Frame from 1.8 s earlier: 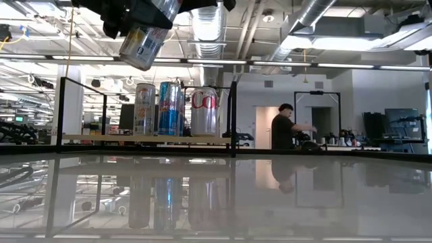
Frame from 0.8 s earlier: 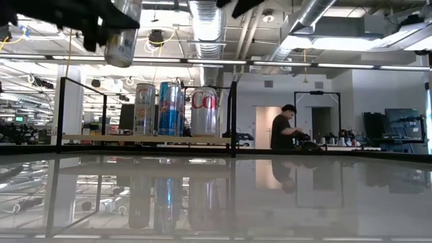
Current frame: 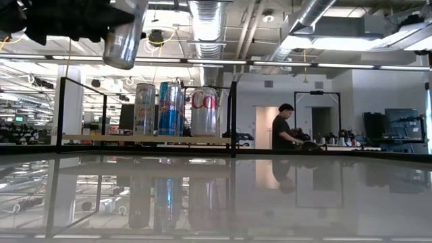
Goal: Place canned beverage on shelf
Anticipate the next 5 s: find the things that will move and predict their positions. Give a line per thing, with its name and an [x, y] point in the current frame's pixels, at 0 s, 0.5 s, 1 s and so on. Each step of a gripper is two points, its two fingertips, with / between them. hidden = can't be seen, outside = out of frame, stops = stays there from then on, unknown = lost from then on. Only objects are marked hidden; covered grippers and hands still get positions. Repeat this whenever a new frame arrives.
Celsius Tropical Vibe can: [127, 28] [133, 24] [139, 19] [151, 40] [163, 68] [176, 96] [183, 105] [187, 107] stops
robot's left gripper: [144, 32]/[135, 17] [142, 6]/outside [160, 15]/outside [164, 19]/[151, 2] [166, 50]/[153, 29] [147, 76]/[128, 54] [151, 70]/[133, 46] [153, 66]/[136, 41] [162, 58]/[146, 30] [198, 46]/[184, 22] [207, 66]/[194, 46]
robot's right gripper: outside outside outside outside [143, 16]/[155, 32] [155, 39]/[166, 57] [161, 61]/[173, 73] [160, 58]/[174, 72] outside/[189, 17] outside outside/[226, 9]

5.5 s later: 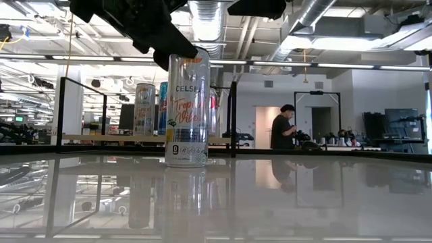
Celsius Tropical Vibe can: [188, 107] [134, 78] [131, 89] [130, 98] [133, 102] stops
robot's left gripper: [203, 66]/[195, 54] [152, 44]/[143, 36] [139, 58]/[135, 56] [143, 74]/[140, 70] [144, 81]/[141, 76] [145, 81]/[143, 74] [146, 78]/[144, 72] [147, 49]/[143, 38] [145, 1]/outside [148, 6]/outside [152, 1]/outside
robot's right gripper: outside/[226, 13] outside/[226, 15] outside/[227, 14] outside/[228, 17] outside/[228, 17] outside/[228, 17] outside/[229, 20] outside/[231, 23] outside/[323, 30] outside outside/[429, 24]

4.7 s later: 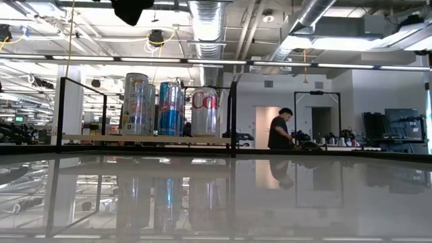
Celsius Peach Vibe can: hidden hidden hidden hidden hidden hidden [391, 103] [242, 82] [166, 109] [162, 110] [157, 111]
robot's left gripper: [152, 1]/outside [152, 1]/outside [155, 0]/outside [155, 0]/outside [155, 1]/outside [154, 3]/outside [142, 19]/outside [129, 23]/outside [115, 47]/[85, 28] [118, 49]/[90, 33] [121, 50]/[96, 36]
robot's right gripper: outside outside outside outside outside outside [421, 60]/[419, 74] [240, 34]/[245, 48] [179, 74]/[182, 78] [179, 75]/[182, 81] [195, 78]/[197, 85]

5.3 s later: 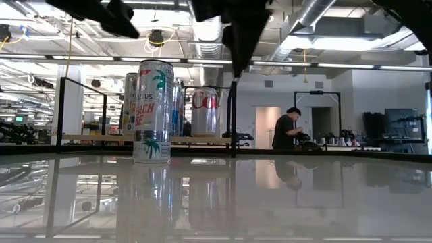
Celsius Peach Vibe can: [154, 111] [154, 111] [154, 111] [154, 111] [153, 111] [151, 102] [150, 74] [127, 60] [121, 60] [114, 63] [108, 71]
robot's left gripper: [136, 36]/[113, 24] [162, 43]/[139, 32] [176, 56]/[154, 45] [178, 70]/[157, 59] [174, 77]/[152, 66] [172, 78]/[156, 68] [166, 46]/[152, 33] [142, 33]/[131, 19] [136, 34]/[124, 19] [131, 32]/[120, 18] [122, 46]/[115, 39]
robot's right gripper: [241, 72]/[236, 80] [307, 46]/[298, 56] [327, 69]/[318, 81] [325, 72]/[316, 83] [324, 73]/[315, 83] [317, 67]/[310, 80] [316, 66]/[309, 79] [312, 63]/[306, 78] [307, 59]/[303, 75] stops

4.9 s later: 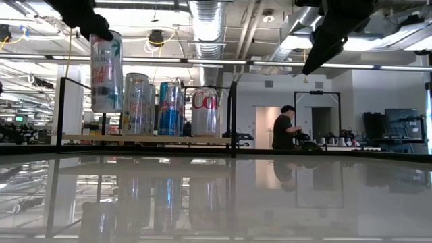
Celsius Peach Vibe can: [107, 72] [110, 79] [110, 88] [111, 93] [110, 98] [110, 104] stops
robot's left gripper: [121, 45]/[113, 37] [118, 50]/[114, 45] [119, 68]/[117, 62] [123, 77]/[124, 73] [126, 78]/[127, 75] [125, 87]/[125, 83] [123, 87]/[123, 84] stops
robot's right gripper: [307, 59]/[303, 75] [305, 61]/[300, 76] [296, 71]/[293, 82] [292, 77]/[289, 85] [296, 78]/[290, 86] [295, 78]/[290, 86] [295, 78]/[290, 86] [296, 78]/[290, 87] [297, 79]/[291, 87] stops

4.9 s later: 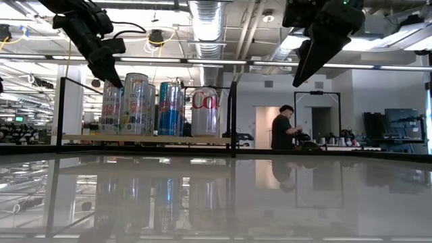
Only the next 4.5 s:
robot's left gripper: [121, 89]/[122, 86] [123, 83]/[125, 80] [130, 71]/[130, 65] [123, 66]/[122, 63] [114, 73]/[114, 73] [112, 83]/[112, 83] [111, 85]/[111, 85] [109, 85]/[109, 85] [111, 78]/[111, 78] [107, 42]/[107, 42]

